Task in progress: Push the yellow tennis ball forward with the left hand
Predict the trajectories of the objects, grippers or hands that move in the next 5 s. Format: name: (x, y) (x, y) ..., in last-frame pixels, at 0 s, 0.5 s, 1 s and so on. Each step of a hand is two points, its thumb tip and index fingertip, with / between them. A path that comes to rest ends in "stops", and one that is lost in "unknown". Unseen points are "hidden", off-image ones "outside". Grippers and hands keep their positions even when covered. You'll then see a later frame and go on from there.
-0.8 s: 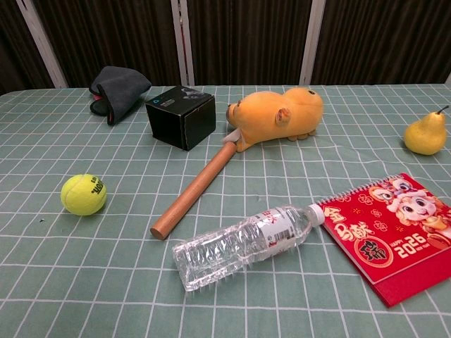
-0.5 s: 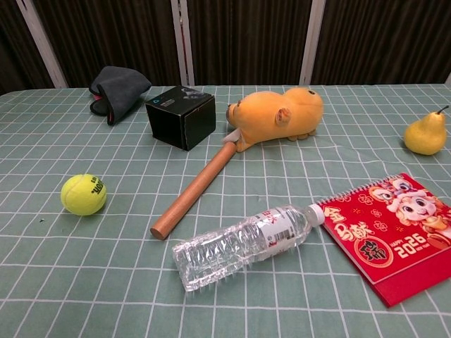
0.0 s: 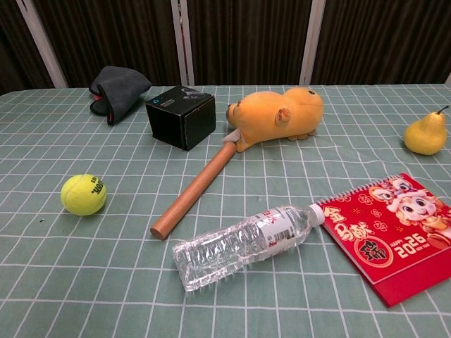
yellow tennis ball: (84, 194) (84, 194) (88, 190) (93, 185) (103, 177) (111, 167) (121, 158) (132, 150) (142, 141) (150, 135) (164, 130)
left robot hand: outside (21, 246)/(24, 245) (46, 236)/(49, 234) (68, 226)/(71, 223) (76, 213)/(79, 210) (87, 201)/(90, 199) (101, 190)/(104, 188) (114, 179)/(117, 177) (128, 170)/(130, 168) (135, 159)/(138, 157) (147, 156)/(150, 155)

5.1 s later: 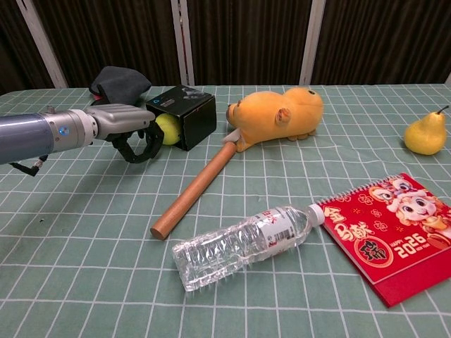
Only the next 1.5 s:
yellow tennis ball: (166, 129) (175, 125) (183, 121) (184, 120)
left robot hand: (149, 155)/(152, 155) (152, 153)/(166, 146) (147, 161)/(166, 145) (35, 189)/(74, 125)

